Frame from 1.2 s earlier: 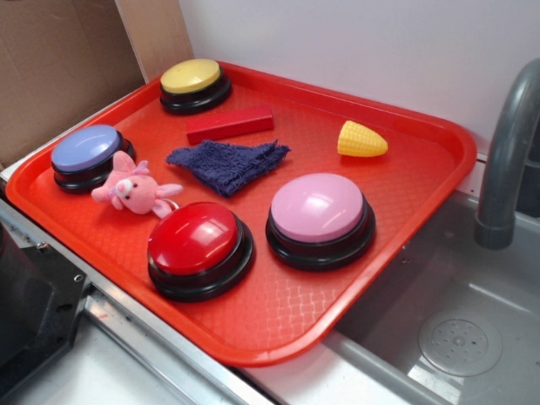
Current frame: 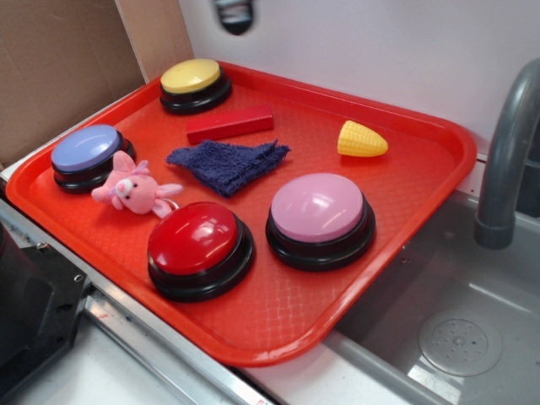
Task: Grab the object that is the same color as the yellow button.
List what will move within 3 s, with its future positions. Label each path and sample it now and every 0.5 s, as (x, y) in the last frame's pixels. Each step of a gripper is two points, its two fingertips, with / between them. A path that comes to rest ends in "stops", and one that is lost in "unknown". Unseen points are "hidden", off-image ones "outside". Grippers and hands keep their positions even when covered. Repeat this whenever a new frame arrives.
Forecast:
yellow toy corn: (361, 140) (361, 140) (361, 140) (362, 140) (362, 140) (302, 87) (165, 11)
robot's right gripper: outside/(255, 23) (341, 48)/(339, 87) (351, 91)/(344, 133) (356, 129)/(345, 171) (362, 139)/(354, 169) (297, 116)/(301, 143) (164, 18)/(198, 39)

